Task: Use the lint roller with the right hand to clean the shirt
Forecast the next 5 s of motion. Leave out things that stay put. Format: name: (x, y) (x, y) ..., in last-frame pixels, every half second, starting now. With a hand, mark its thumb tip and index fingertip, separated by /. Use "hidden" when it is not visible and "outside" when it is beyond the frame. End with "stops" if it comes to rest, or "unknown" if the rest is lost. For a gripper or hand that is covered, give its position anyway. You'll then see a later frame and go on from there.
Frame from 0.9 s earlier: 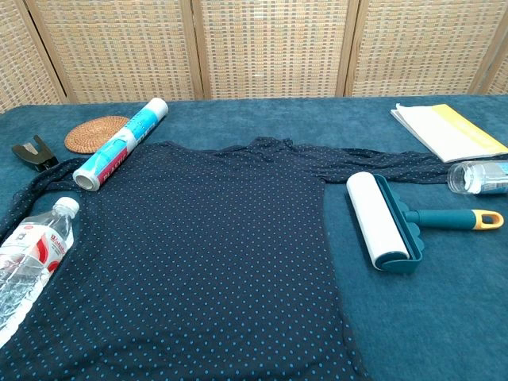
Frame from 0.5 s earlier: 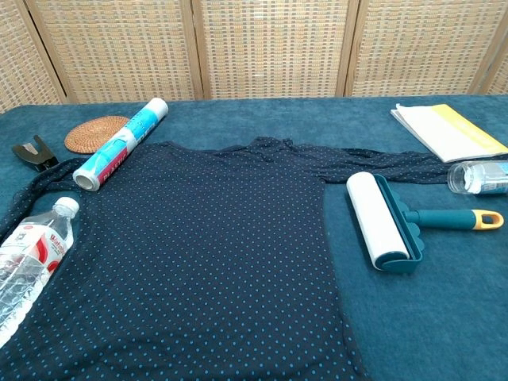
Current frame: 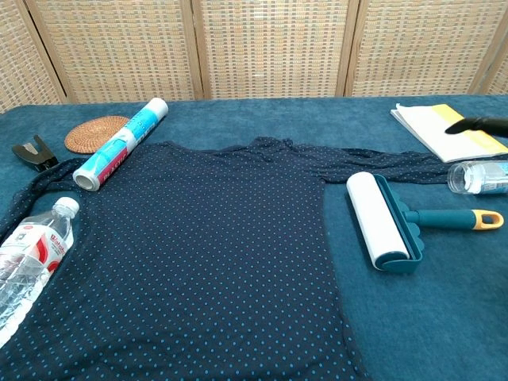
teal lint roller with white roll: (403, 221) (403, 221) (403, 221) (402, 220) (392, 210) (361, 178) (340, 182) (305, 195) (256, 206) (269, 203) (300, 196)
right robot hand: (506, 187)/(446, 132) (468, 237)/(430, 190) (460, 231)/(434, 206) (450, 231)/(434, 209) (440, 211)/(425, 192) (409, 168)/(394, 152) (386, 163)/(371, 148) (344, 181)/(332, 165) (291, 193)/(279, 176) (303, 188)/(291, 172) (333, 180)/(320, 165)

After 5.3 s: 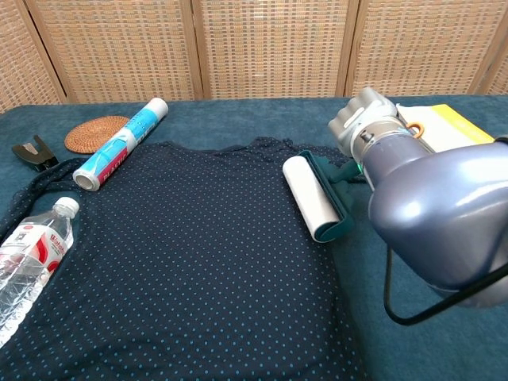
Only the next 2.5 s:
teal lint roller with white roll: (337, 188) (275, 204) (238, 214) (284, 201) (335, 187) (337, 191)
right robot hand: (366, 173)/(352, 158) (311, 194)/(298, 178) (273, 203)/(260, 187) (317, 189)/(304, 174) (368, 175)/(354, 160) (407, 170)/(368, 123)

